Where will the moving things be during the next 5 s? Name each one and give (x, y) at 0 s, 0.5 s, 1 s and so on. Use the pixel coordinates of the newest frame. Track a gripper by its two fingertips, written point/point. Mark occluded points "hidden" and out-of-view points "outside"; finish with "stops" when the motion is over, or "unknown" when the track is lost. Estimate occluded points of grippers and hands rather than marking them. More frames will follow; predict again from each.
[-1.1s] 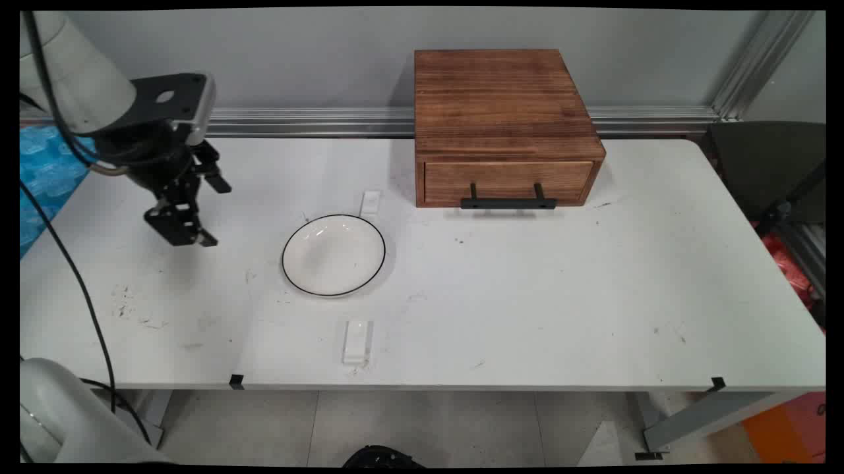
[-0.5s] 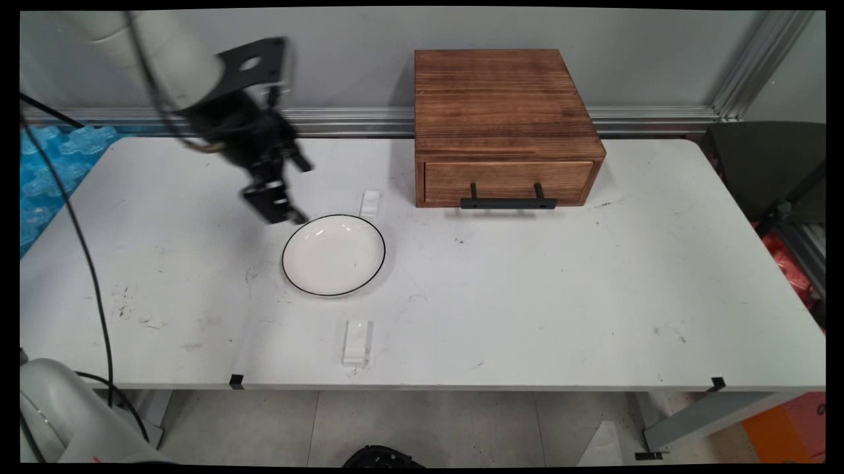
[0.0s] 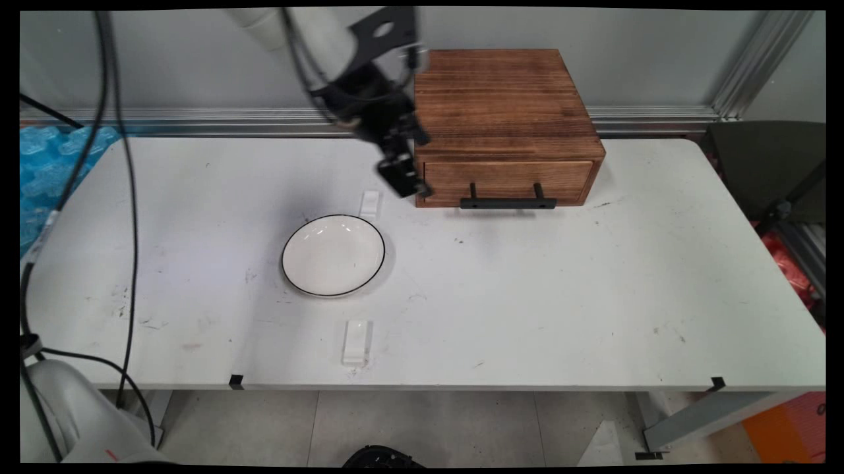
black two-finger gripper: (430, 192)/(427, 141) (498, 192)/(493, 143) (520, 207)/(515, 160) (522, 220)/(517, 174) (518, 227)/(514, 182) (514, 233)/(510, 188) (511, 238)/(507, 193) (511, 243)/(506, 198) (512, 249)/(506, 203) (513, 259)/(508, 211) (513, 273)/(508, 224)

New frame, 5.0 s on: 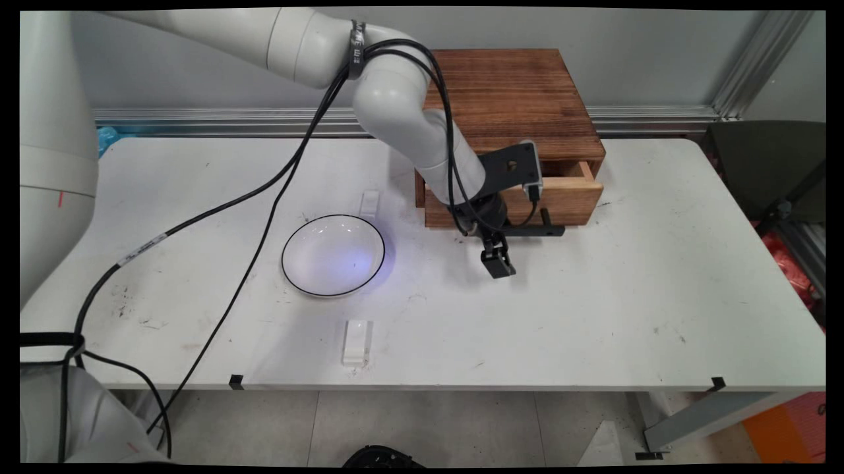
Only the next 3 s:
wooden drawer with black handle: (512, 196) (514, 202) (517, 210) (519, 217) (522, 226) (525, 234) (526, 238)
black two-finger gripper: (513, 273)/(508, 224) (513, 287)/(508, 237) (515, 304)/(510, 253) (516, 324)/(511, 270) (518, 345)/(512, 289) (518, 363)/(513, 304) (518, 373)/(513, 313)

